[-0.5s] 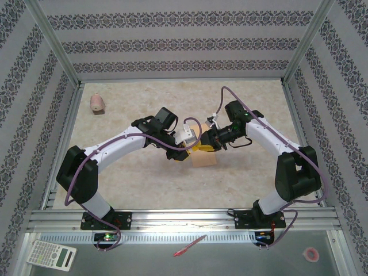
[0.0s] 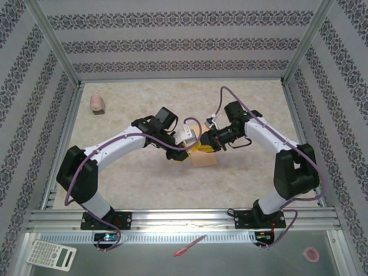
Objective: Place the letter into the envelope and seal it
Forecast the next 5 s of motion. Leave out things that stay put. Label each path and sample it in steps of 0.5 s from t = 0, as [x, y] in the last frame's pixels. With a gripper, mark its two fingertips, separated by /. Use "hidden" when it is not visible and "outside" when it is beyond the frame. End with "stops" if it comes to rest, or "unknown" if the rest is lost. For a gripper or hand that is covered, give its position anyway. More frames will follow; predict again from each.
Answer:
yellow glue stick: [185, 151] [184, 153] [183, 154] [183, 155] [183, 155] [182, 156] [180, 158] [179, 158] [178, 158] [179, 154] [180, 146]
robot's left gripper: [187, 153]/[188, 157] [188, 155]/[188, 158] [186, 157]/[187, 160] [186, 157]/[187, 161] [186, 156]/[187, 160] [184, 157]/[185, 160] [182, 159]/[183, 162] [181, 159]/[182, 162] [179, 160]/[180, 164] [183, 154]/[184, 157] [185, 147]/[186, 150]
robot's right gripper: [196, 147]/[198, 149] [196, 149]/[198, 151] [195, 151]/[196, 153] [193, 152]/[195, 154] [191, 152]/[193, 154] [188, 152]/[190, 154] [186, 154]/[188, 156] [184, 154]/[186, 156] [183, 156]/[185, 158] [186, 149]/[189, 152] [196, 139]/[199, 143]

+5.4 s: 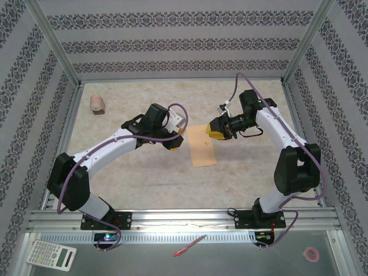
yellow glue stick: [178, 140] [165, 145] [160, 148] [159, 151] stops
robot's left gripper: [178, 138]/[181, 140] [162, 143]/[166, 143] [158, 149]/[162, 148] [157, 151]/[161, 151] [155, 152]/[163, 151] [152, 150]/[164, 150] [149, 126]/[169, 126] [135, 118]/[157, 121] [115, 125]/[136, 125] [104, 131]/[124, 130] [107, 131]/[127, 130]
robot's right gripper: [206, 132]/[209, 136] [209, 135]/[213, 138] [209, 137]/[213, 140] [209, 137]/[213, 140] [209, 137]/[213, 140] [209, 137]/[214, 140] [209, 127]/[217, 131] [216, 115]/[233, 121] [232, 120]/[250, 123] [241, 129]/[261, 130] [238, 126]/[257, 126]

